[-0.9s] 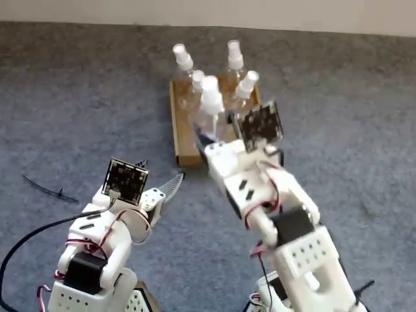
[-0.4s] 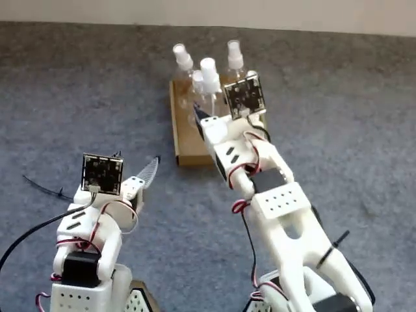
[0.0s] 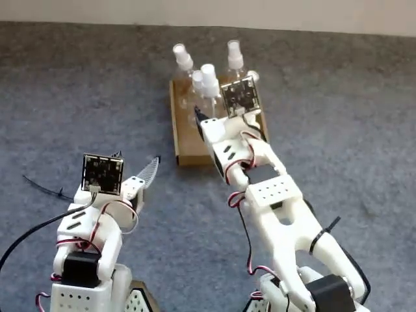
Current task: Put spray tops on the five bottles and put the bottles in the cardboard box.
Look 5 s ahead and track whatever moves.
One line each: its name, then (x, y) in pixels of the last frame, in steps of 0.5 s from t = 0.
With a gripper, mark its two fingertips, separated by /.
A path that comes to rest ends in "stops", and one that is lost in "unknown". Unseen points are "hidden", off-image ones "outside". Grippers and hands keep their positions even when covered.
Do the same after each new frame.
clear spray bottle with white top: (211, 102) (213, 118) (210, 120) (209, 123) (211, 125) (213, 126) (216, 127) stops
left gripper: (120, 151)/(158, 157) (120, 151)/(158, 157) (120, 152)/(158, 157) (121, 152)/(159, 158) (121, 152)/(160, 158) (122, 152)/(160, 157) (122, 152)/(160, 157) (122, 152)/(160, 157) (114, 153)/(153, 157) (104, 155)/(144, 156) (78, 160)/(112, 156)
right gripper: (196, 107)/(227, 100) (198, 122)/(228, 116) (195, 124)/(225, 118) (194, 127)/(224, 121) (198, 130)/(227, 124) (200, 132)/(231, 125) (201, 131)/(237, 123) (203, 128)/(238, 120) (217, 141)/(245, 135) (234, 158)/(252, 154) (245, 171)/(257, 168)

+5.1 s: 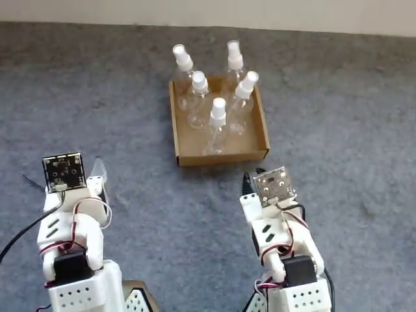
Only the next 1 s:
left gripper: (69, 162)/(98, 157) (81, 175)/(91, 174) (88, 204)/(97, 202)
right gripper: (246, 172)/(257, 169) (265, 191)/(275, 189) (263, 221)/(274, 218)

